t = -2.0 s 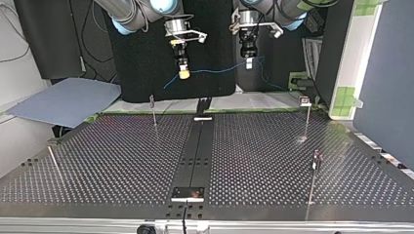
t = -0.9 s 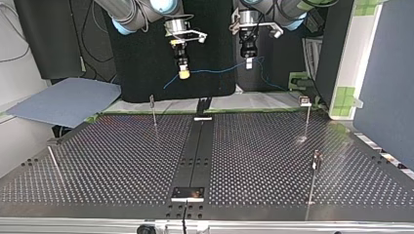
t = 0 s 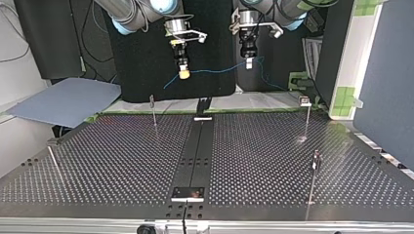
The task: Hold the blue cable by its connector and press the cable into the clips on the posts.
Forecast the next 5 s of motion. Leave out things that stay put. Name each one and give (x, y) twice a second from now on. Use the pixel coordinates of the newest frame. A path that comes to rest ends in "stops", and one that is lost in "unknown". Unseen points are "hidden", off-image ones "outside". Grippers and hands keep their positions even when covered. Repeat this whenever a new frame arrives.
blue cable: (230, 69) (230, 69) (230, 69) (231, 69) (232, 68) (232, 67) (233, 69) (233, 78) (233, 89) (245, 103) (260, 118)
robot's left gripper: (249, 67) (249, 67) (249, 67) (249, 68) (249, 68) (243, 67) (243, 68) (244, 79) (254, 88) (271, 105) (302, 127)
robot's right gripper: (185, 74) (185, 74) (185, 74) (189, 73) (191, 67) (191, 66) (191, 66) (196, 72) (194, 91) (197, 107) (190, 115)

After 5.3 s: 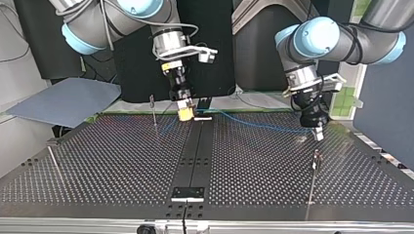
blue cable: (269, 127) (280, 128) (285, 133) (287, 140) (287, 144) (288, 145) (288, 146) (289, 148) (291, 150) stops
robot's left gripper: (320, 138) (336, 136) (332, 144) (337, 153) (339, 160) (349, 165) (351, 166) (356, 174) (360, 178) (360, 182) (364, 184)
robot's right gripper: (188, 114) (199, 119) (206, 126) (210, 132) (208, 135) (207, 135) (196, 140) (192, 144) (193, 159) (191, 164) (190, 163)

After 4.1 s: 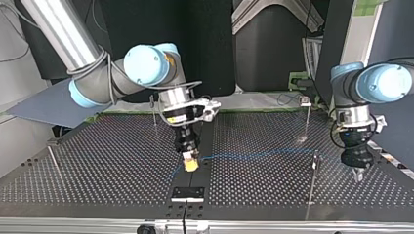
blue cable: (291, 150) (291, 151) (291, 151) (291, 151) (290, 153) (286, 158) stops
robot's left gripper: (361, 179) (360, 183) (364, 184) (359, 181) (356, 170) (337, 147) (332, 138) (328, 139) (330, 143) stops
robot's right gripper: (193, 161) (191, 164) (190, 163) (191, 162) (194, 160) (200, 158) (203, 155) (206, 153) stops

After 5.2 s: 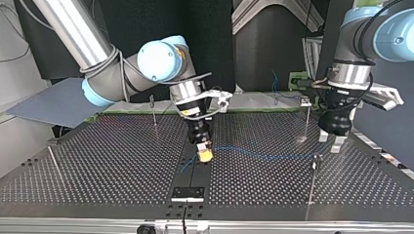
blue cable: (285, 155) (262, 133) (244, 114) (242, 113) (240, 112) (239, 114) (238, 116) (236, 117) (234, 118) stops
robot's left gripper: (330, 145) (321, 138) (322, 132) (302, 127) (281, 121) (269, 121) (256, 119) (248, 120) (240, 122) (231, 129) (222, 127)
robot's right gripper: (207, 152) (211, 146) (214, 132) (212, 130) (208, 128) stops

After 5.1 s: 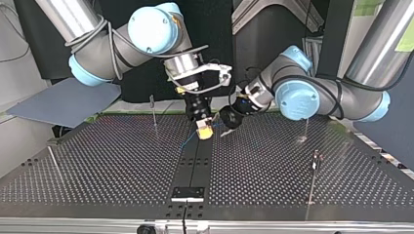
blue cable: (232, 120) (232, 122) (232, 125) (235, 126) (240, 125) (251, 124) (266, 125) (282, 129) (287, 137) (289, 140) (290, 143)
robot's left gripper: (220, 128) (222, 132) (230, 136) (240, 140) (254, 139) (272, 134) (299, 130) (327, 133) (335, 148) (340, 156) (343, 164)
robot's right gripper: (206, 129) (206, 129) (206, 129) (205, 130) (207, 129) (213, 128) (224, 129) (230, 135) (232, 138) (234, 137) (231, 139)

